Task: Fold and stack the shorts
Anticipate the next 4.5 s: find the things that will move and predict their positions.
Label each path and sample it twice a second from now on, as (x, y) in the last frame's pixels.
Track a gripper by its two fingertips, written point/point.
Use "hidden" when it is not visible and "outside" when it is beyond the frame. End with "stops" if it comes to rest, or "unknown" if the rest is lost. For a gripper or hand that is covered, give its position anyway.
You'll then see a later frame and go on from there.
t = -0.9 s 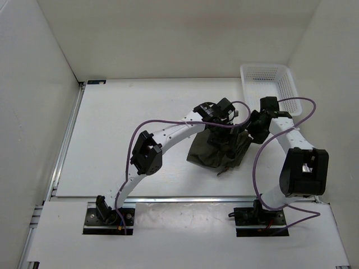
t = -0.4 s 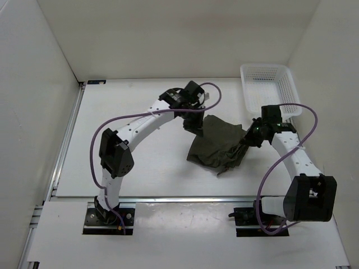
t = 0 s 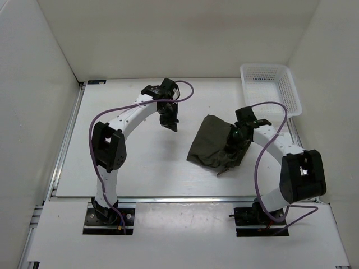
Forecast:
olive green shorts: (218, 145) (217, 146) (217, 146) (218, 147) (210, 145) (192, 144) (187, 143) stops
robot's left gripper: (177, 131)/(177, 131) (185, 135)/(186, 135) (186, 141)/(197, 140) (187, 148)/(196, 147) (177, 133)/(186, 132) (163, 129)/(163, 129) (162, 131)/(162, 131) (176, 121)/(176, 121) (173, 130)/(174, 130) (157, 103)/(175, 101)
robot's right gripper: (225, 149)/(225, 149) (236, 150)/(236, 150) (235, 164)/(235, 164) (238, 142)/(254, 150) (225, 146)/(226, 147) (204, 138)/(205, 139) (205, 139)/(205, 139) (205, 139)/(206, 139) (203, 138)/(207, 139) (224, 109)/(245, 115)

